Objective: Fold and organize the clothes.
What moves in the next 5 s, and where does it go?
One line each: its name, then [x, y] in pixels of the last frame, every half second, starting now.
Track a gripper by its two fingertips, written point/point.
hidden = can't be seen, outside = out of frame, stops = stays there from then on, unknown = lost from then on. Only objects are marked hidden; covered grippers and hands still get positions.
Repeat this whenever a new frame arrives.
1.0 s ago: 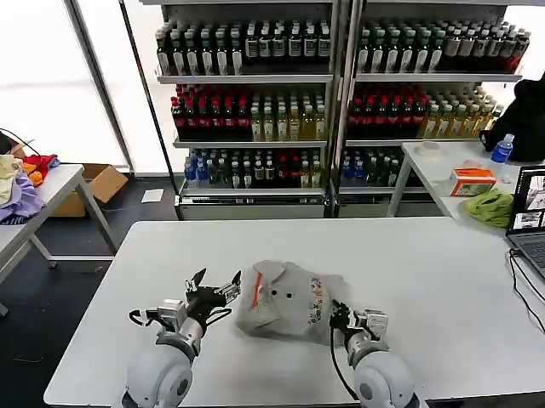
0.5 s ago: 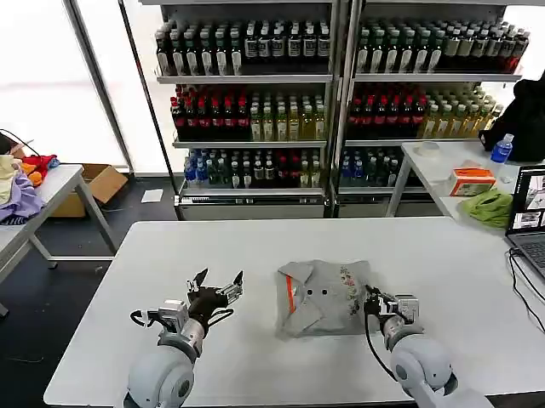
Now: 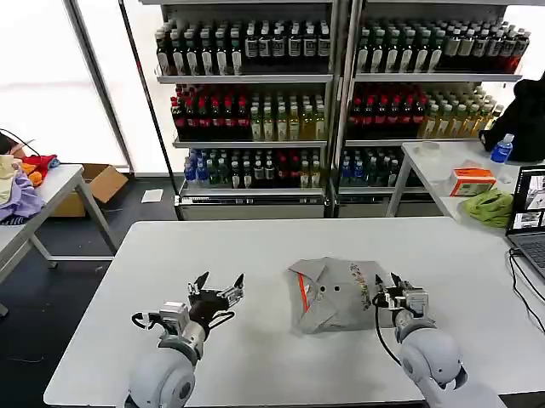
robot's left gripper: [210, 270]/[239, 272] [214, 274]/[243, 275] [210, 277]/[240, 277] [208, 281]/[238, 282] [210, 286]/[239, 288] [207, 290]/[237, 291] [209, 291]/[238, 292] [212, 294]/[241, 295] [211, 295]/[241, 296] [211, 295]/[240, 296] [206, 295]/[236, 295]
robot's right gripper: [372, 278]/[400, 275] [344, 278]/[373, 270] [326, 298]/[353, 288] [323, 306]/[350, 300] [330, 272]/[358, 269] [330, 257]/[356, 256] [327, 268]/[353, 268] [330, 261]/[356, 261] [317, 259]/[343, 258] [319, 267]/[345, 265] [326, 264]/[352, 263]

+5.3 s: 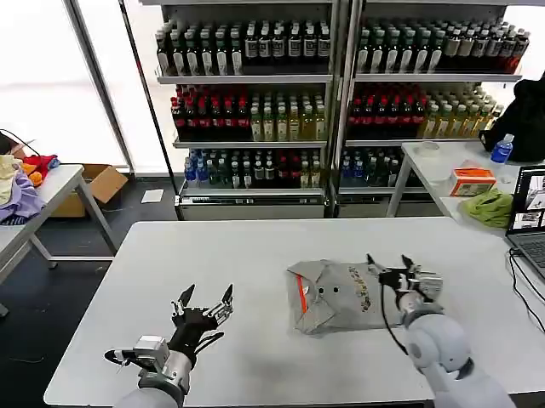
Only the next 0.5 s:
robot's left gripper: [200, 288]/[231, 288] [188, 277]/[221, 276]
robot's right gripper: [353, 256]/[381, 256] [411, 241]/[444, 243]

